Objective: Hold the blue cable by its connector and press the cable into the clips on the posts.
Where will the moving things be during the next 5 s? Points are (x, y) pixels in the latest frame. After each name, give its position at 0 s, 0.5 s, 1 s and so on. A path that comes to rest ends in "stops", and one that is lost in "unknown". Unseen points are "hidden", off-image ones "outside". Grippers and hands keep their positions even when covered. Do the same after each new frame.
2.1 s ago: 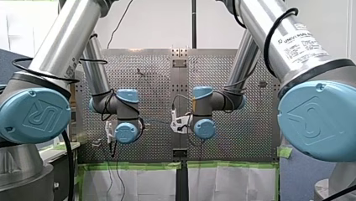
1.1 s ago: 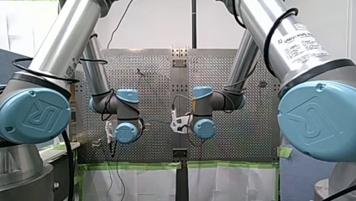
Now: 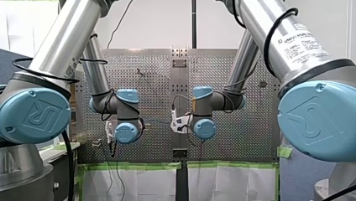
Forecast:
blue cable: (117, 161) (117, 161) (117, 161) (117, 161) (115, 162) (113, 163) (110, 165) (108, 166) (111, 161) (112, 156) (115, 153)
robot's left gripper: (140, 122) (140, 122) (140, 122) (140, 123) (140, 123) (135, 127) (123, 138) (124, 132) (127, 125) (127, 117) (130, 116)
robot's right gripper: (190, 119) (190, 119) (190, 119) (190, 120) (191, 133) (191, 133) (191, 133) (192, 125) (185, 112) (181, 104) (180, 98)

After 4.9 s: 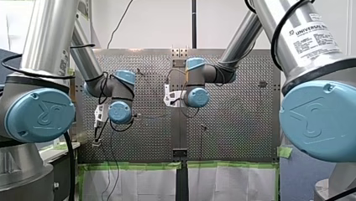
blue cable: (113, 154) (121, 149) (127, 144) (127, 142) (125, 141) (121, 139) (118, 138) (114, 137) (106, 133) (106, 130) (106, 129)
robot's left gripper: (130, 117) (134, 103) (141, 95) (141, 98) (140, 98) (141, 97) (140, 93) (134, 93) (124, 88) (120, 80) (120, 74)
robot's right gripper: (180, 100) (180, 93) (179, 89) (179, 76) (179, 75) (178, 74) (173, 74) (170, 69) (169, 65) (167, 64) (167, 60)

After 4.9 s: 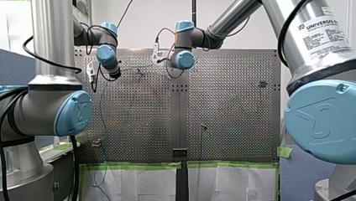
blue cable: (106, 128) (106, 130) (111, 130) (112, 129) (113, 127) (119, 127) (115, 125) (115, 124) (118, 126) stops
robot's left gripper: (118, 74) (122, 75) (121, 73) (123, 74) (126, 70) (127, 73) (128, 64) (129, 60) (129, 67) (131, 71) (129, 71)
robot's right gripper: (167, 60) (170, 64) (175, 66) (176, 67) (177, 69) (178, 69) (176, 69) (174, 70) (174, 71) (175, 73) (175, 74)

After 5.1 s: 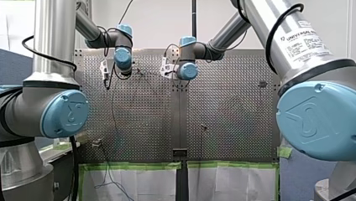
blue cable: (117, 128) (115, 128) (114, 129) (115, 128) (116, 126) (117, 124) (120, 123) (121, 122) (122, 125) (122, 125) (119, 127)
robot's left gripper: (128, 71) (120, 74) (124, 75) (126, 76) (128, 72) (129, 75) (129, 74) (129, 78) (129, 78) (131, 68) (127, 74)
robot's right gripper: (175, 74) (175, 74) (176, 74) (177, 73) (178, 72) (180, 72) (183, 71) (185, 71) (184, 72) stops

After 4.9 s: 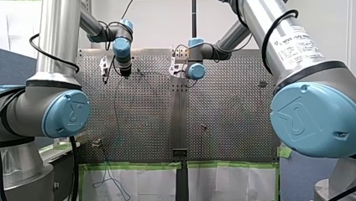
blue cable: (118, 127) (123, 127) (127, 127) (125, 128) (124, 128) (130, 128) (126, 128) stops
robot's left gripper: (127, 73) (128, 75) (133, 71) (135, 68) (136, 68) (136, 68) (138, 67) (143, 71) (144, 76) (147, 76) (147, 72)

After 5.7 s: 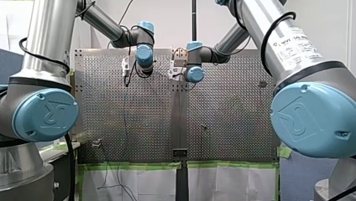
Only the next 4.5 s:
blue cable: (126, 128) (127, 128) (128, 128) (129, 128) (130, 128) (128, 124) (124, 119) (124, 113) (127, 109) (126, 106)
robot's left gripper: (149, 70) (150, 71) (151, 70) (152, 69) (151, 67) (155, 70) (162, 81) (167, 90) (173, 99) (182, 108)
robot's right gripper: (182, 76) (182, 76) (182, 76) (182, 76) (182, 77) (185, 86) (196, 97) (203, 106) (209, 116) (215, 120)

